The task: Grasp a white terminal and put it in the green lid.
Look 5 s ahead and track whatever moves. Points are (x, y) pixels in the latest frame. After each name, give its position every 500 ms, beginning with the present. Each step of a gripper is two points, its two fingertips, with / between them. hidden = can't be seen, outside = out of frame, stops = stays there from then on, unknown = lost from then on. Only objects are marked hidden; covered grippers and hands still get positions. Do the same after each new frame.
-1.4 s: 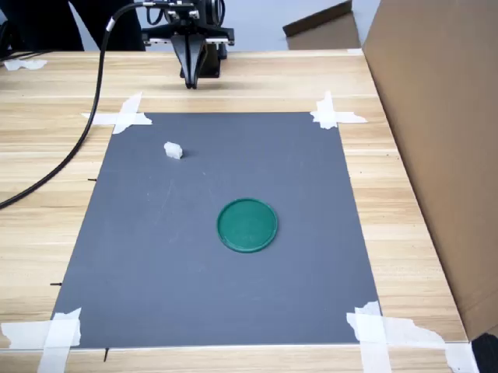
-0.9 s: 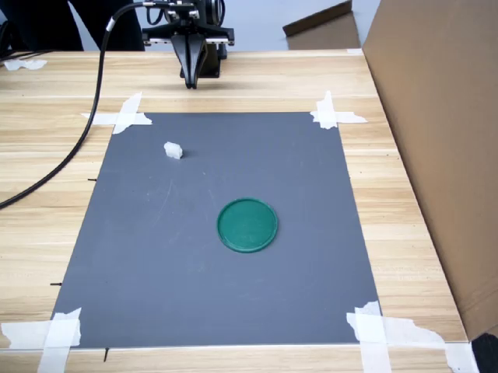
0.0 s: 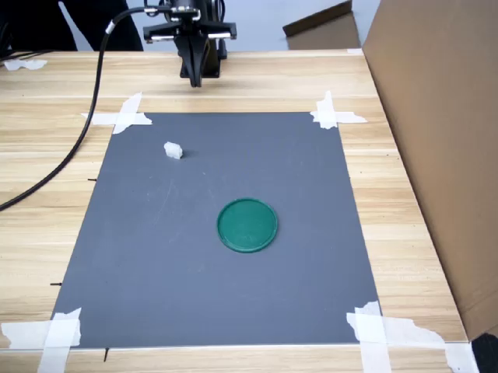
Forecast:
black robot gripper: (194, 86)/(199, 86) (185, 72)/(194, 71) (177, 57)/(189, 55) (168, 50)/(188, 47) (159, 47)/(190, 44) (158, 65)/(193, 56) (144, 80)/(176, 67) (134, 95)/(164, 80) (142, 120)/(166, 104) (160, 138)/(178, 121) (165, 149)/(179, 136)

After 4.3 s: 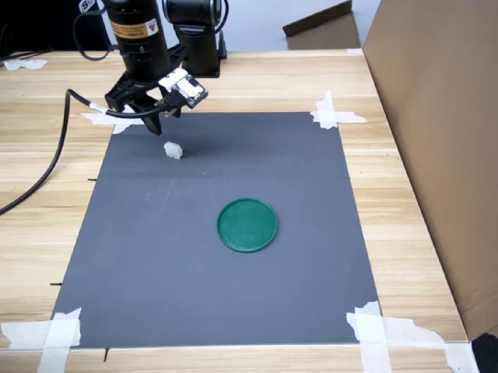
white terminal: (174, 150) (174, 151) (175, 152) (194, 151) (228, 177) (244, 205) (243, 213) stops
black robot gripper: (158, 134)/(178, 117) (163, 146)/(179, 131) (168, 157)/(179, 146) (187, 158)/(197, 146) (220, 185)/(232, 173) (237, 212)/(249, 200) (231, 222)/(254, 200) (214, 154)/(236, 140) (172, 54)/(183, 54) outside (174, 64)/(179, 64)

